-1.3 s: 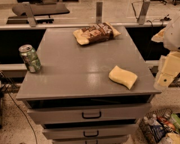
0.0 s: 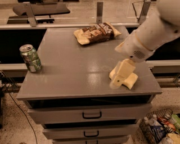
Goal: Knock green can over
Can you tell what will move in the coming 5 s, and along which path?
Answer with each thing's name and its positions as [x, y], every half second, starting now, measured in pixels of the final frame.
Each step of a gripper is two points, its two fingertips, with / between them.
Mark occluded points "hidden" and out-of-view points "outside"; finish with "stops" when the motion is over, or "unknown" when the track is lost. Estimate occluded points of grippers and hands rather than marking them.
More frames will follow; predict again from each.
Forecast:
green soda can: [30, 58] [30, 58] [30, 58] [30, 58] [30, 58] [30, 58] [30, 58] [30, 58] [30, 58] [33, 56] [44, 48]
robot gripper: [113, 87]/[115, 50] [100, 85]/[105, 49] [93, 83]/[100, 48] [83, 81]/[91, 47] [58, 76]/[70, 44] [38, 72]/[53, 40] [27, 72]/[43, 41] [19, 72]/[36, 44] [19, 66]/[32, 49] [25, 60]/[33, 49] [37, 53]/[43, 41]

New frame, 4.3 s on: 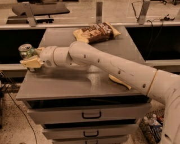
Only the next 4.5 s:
green soda can: [30, 58] [40, 51] [51, 43] [61, 41] [68, 48] [68, 50] [68, 52] [65, 54] [57, 60] [57, 60]
robot gripper: [21, 62]/[30, 51] [33, 55]/[40, 44] [45, 48]/[50, 37] [55, 46]/[59, 34] [63, 54]/[65, 42] [64, 57]/[66, 44] [65, 59]/[67, 46] [65, 63]/[68, 45] [64, 69]/[68, 43] [64, 69]/[68, 42]

